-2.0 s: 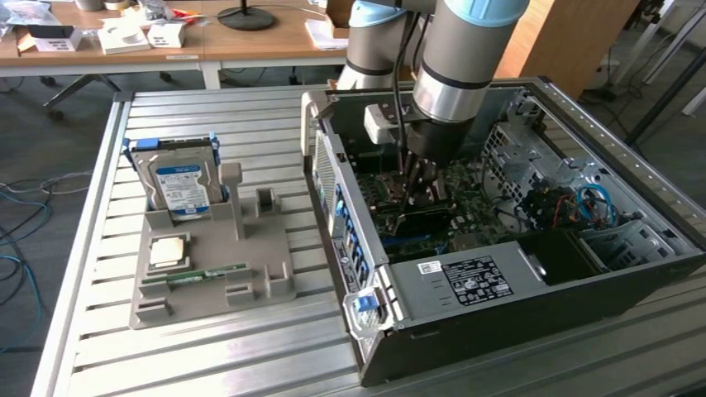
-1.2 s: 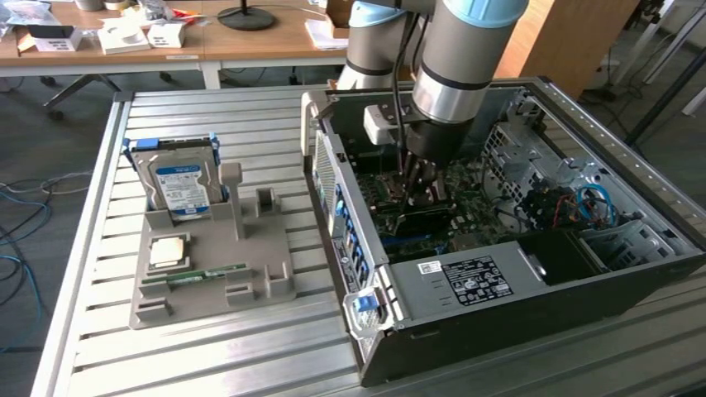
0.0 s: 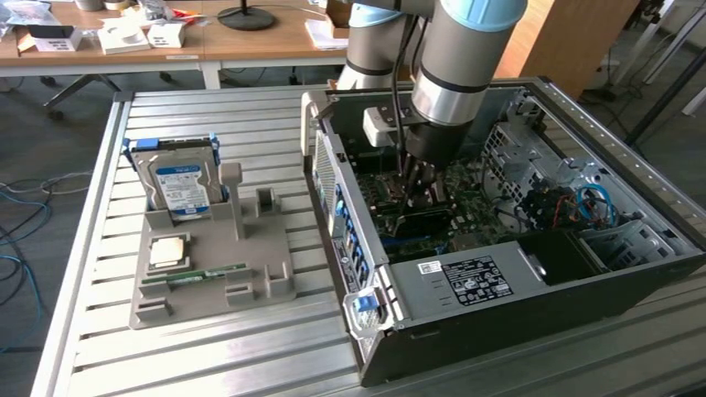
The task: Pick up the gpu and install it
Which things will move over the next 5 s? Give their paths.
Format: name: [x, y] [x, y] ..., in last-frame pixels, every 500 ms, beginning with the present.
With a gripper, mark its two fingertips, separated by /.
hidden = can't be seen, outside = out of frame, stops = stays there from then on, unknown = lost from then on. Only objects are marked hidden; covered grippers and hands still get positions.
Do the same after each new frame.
gripper: [407, 211]/[407, 211] [407, 211]/[407, 211] [407, 211]/[407, 212] [407, 210]/[407, 211] [408, 207]/[408, 207] [409, 202]/[409, 203] [410, 199]/[410, 199] [411, 195]/[412, 195] [412, 192]/[413, 192] [414, 188]/[414, 188] [415, 185]/[415, 186]

